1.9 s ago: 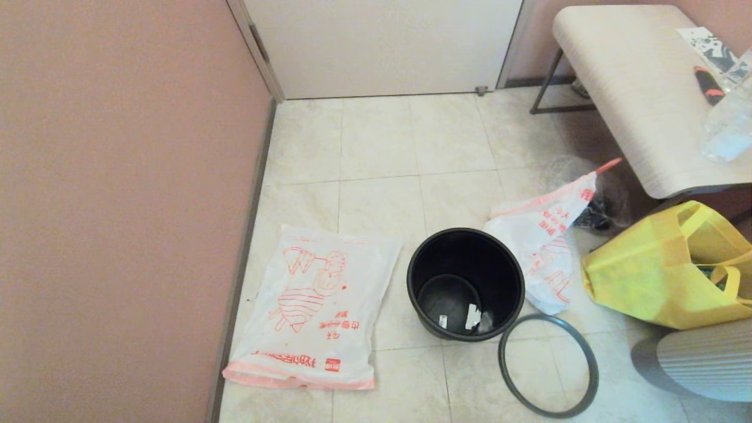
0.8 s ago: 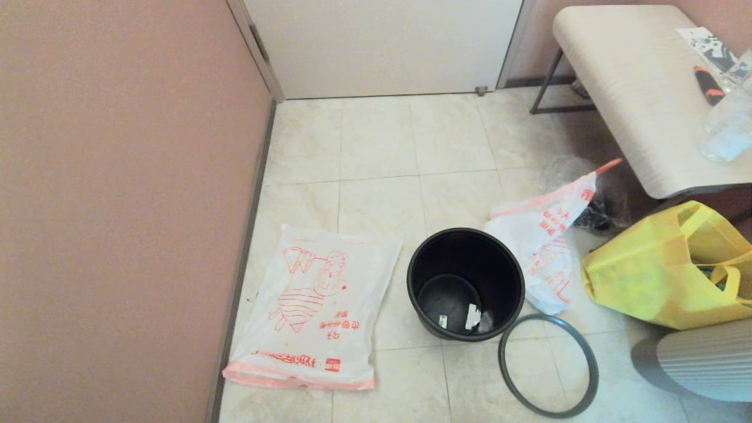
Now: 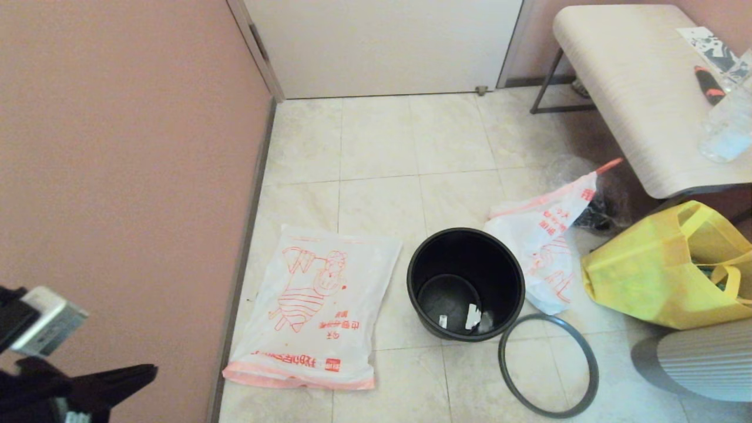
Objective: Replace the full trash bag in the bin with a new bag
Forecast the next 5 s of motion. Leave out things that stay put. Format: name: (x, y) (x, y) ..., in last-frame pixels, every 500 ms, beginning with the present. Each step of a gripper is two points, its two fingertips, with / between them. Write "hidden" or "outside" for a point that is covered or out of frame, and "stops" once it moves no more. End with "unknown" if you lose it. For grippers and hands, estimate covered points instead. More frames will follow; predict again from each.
white plastic bag with red print: (316, 311) (316, 311) (316, 311) (316, 311) (316, 311) (316, 311) (316, 311) (314, 311) (314, 314) (307, 334) (305, 346)
robot's left gripper: (153, 368)/(154, 369) (261, 340)/(261, 340) (325, 314)/(326, 314) (346, 326)/(348, 327) (347, 321)/(367, 332) (345, 309)/(371, 325) (340, 308)/(369, 327) (335, 314)/(357, 329) (336, 328)/(336, 329) (314, 335)/(315, 335) (295, 339)/(296, 339)

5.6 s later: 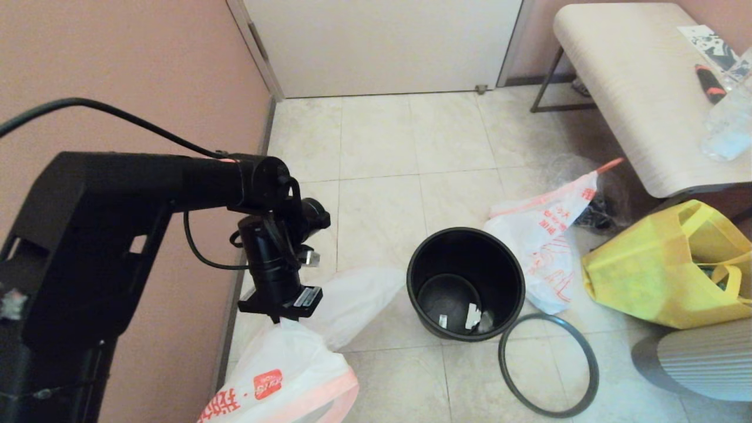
white plastic bag with red print: (303, 358) (319, 337) (325, 313) (325, 293) (323, 269) (319, 265) (314, 275) (309, 293) (313, 300) (348, 298) (420, 254)
robot's left gripper: (291, 339)/(292, 339) (305, 318)/(306, 318) (298, 307)/(299, 307) (294, 294)/(295, 294) (299, 254)/(300, 253) (300, 247)/(301, 246) (290, 253)/(291, 252) (281, 266)/(282, 265) (275, 271)/(287, 263) (255, 264)/(284, 233) (242, 293)/(279, 253)
robot's right gripper: outside outside (746, 369)/(747, 369) (527, 292)/(528, 291) (410, 308)/(427, 295) (350, 302)/(389, 275) (329, 268)/(365, 248) (350, 264)/(351, 264) (357, 261)/(358, 261) (374, 251)/(375, 250) (455, 190)/(456, 190)

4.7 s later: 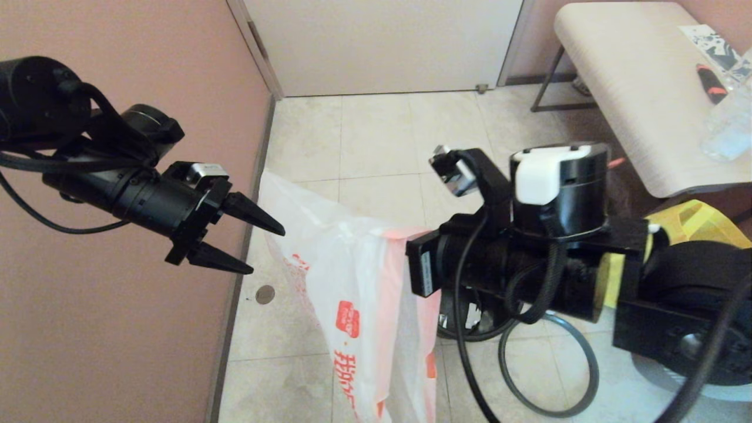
white plastic bag with red print: (363, 297) (449, 233) (529, 187) (589, 181) (613, 185) (611, 183) (599, 197) (597, 184) (611, 186) (615, 217) (599, 247)
robot's left gripper: (249, 271)/(281, 236) (234, 298)/(273, 256) (223, 333)/(265, 289) (224, 346)/(266, 299) (224, 348)/(266, 301) (227, 348)/(269, 301) (238, 318)/(277, 275) (254, 309)/(296, 271) (275, 267)/(296, 250) (314, 243)/(315, 243) (316, 239)/(317, 239)
robot's right gripper: (393, 234)/(394, 234) (493, 159)/(494, 159) (603, 76)/(603, 77) (656, 113)/(656, 113) (718, 49)/(718, 50) (738, 45)/(737, 46) (677, 148)/(677, 149) outside outside outside (659, 165)/(659, 166)

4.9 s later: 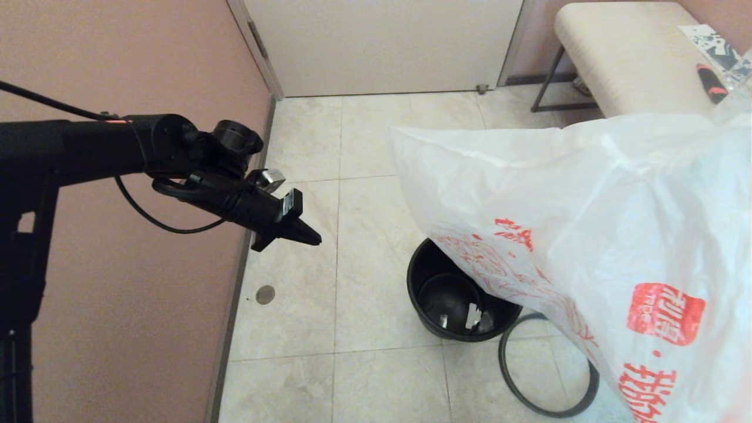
white plastic bag with red print: (606, 244) (554, 264) (529, 272) (521, 277) (525, 289) (540, 302) (533, 300) (522, 295) (515, 297) (509, 302) (497, 314)
robot's left gripper: (318, 241)/(319, 240) (308, 224)/(309, 223) (311, 211)/(312, 210) (373, 181)/(373, 180) (430, 158)/(431, 158) (448, 249)/(449, 248) (474, 296)/(475, 296) (438, 266)/(439, 266) (433, 227)/(434, 227) (361, 230)/(362, 230) (329, 228)/(330, 228)
robot's right gripper: (684, 160)/(684, 161) (569, 180)/(570, 181) (554, 199)/(556, 200) (557, 233)/(558, 233) (559, 250)/(560, 250) (580, 231)/(582, 231) (574, 212)/(575, 212) (531, 192)/(532, 192) (514, 206)/(515, 206) (468, 200)/(469, 200) (424, 216)/(424, 216)

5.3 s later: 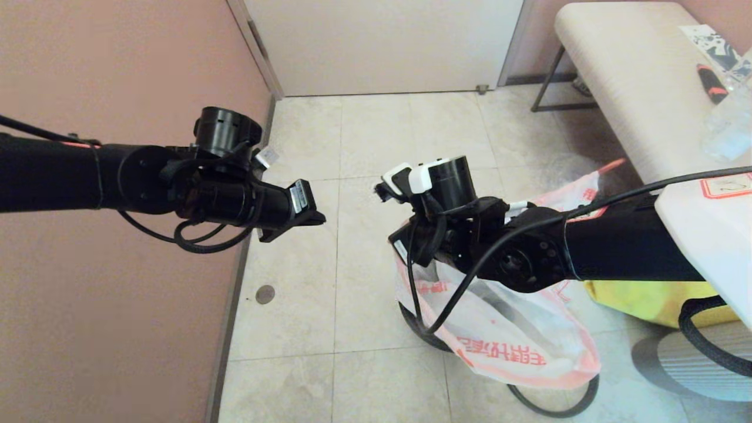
white plastic bag with red print: (491, 321) (492, 331) (490, 337) (488, 343) (488, 346) (488, 350) (489, 352) (489, 348) (489, 345) (490, 341) (493, 335)
robot's left gripper: (323, 220)/(323, 219) (326, 229)/(327, 229) (341, 248)/(342, 248) (346, 254)/(346, 254) (348, 257)/(349, 257) (322, 240)/(323, 239) (322, 240)/(323, 239) (327, 250)/(328, 249) (325, 259)/(325, 259) (326, 262)/(326, 262) (333, 272)/(333, 271)
robot's right gripper: (409, 222)/(412, 220) (408, 255)/(436, 233) (404, 256)/(444, 226) (428, 282)/(469, 241) (443, 273)/(484, 228) (391, 268)/(430, 227) (427, 320)/(460, 270) (434, 311)/(467, 260) (446, 332)/(477, 277) (499, 346)/(534, 290) (551, 296)/(599, 244)

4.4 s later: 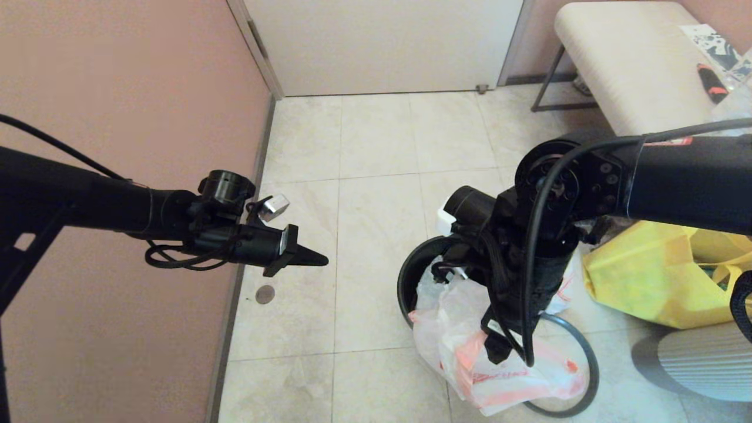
white plastic bag with red print: (489, 342) (493, 336) (497, 330) (478, 328) (451, 332) (448, 342) (447, 343) (440, 342) (441, 345) (447, 342) (449, 341)
robot's left gripper: (326, 262)/(326, 261) (330, 266)/(330, 266) (321, 288)/(322, 287) (293, 321)/(294, 321) (268, 298)/(268, 297) (299, 267)/(306, 264) (318, 285)/(337, 290) (339, 278)/(353, 299) (342, 282)/(342, 307) (357, 278)/(352, 297) (373, 277)/(375, 302)
robot's right gripper: (495, 352)/(525, 293) (540, 306)/(586, 255) (497, 268)/(544, 221) (394, 232)/(448, 202) (349, 270)/(398, 235) (363, 284)/(408, 249) (365, 280)/(408, 245) (356, 280)/(399, 246) (355, 288)/(394, 254) (362, 280)/(400, 249) (373, 270)/(409, 242)

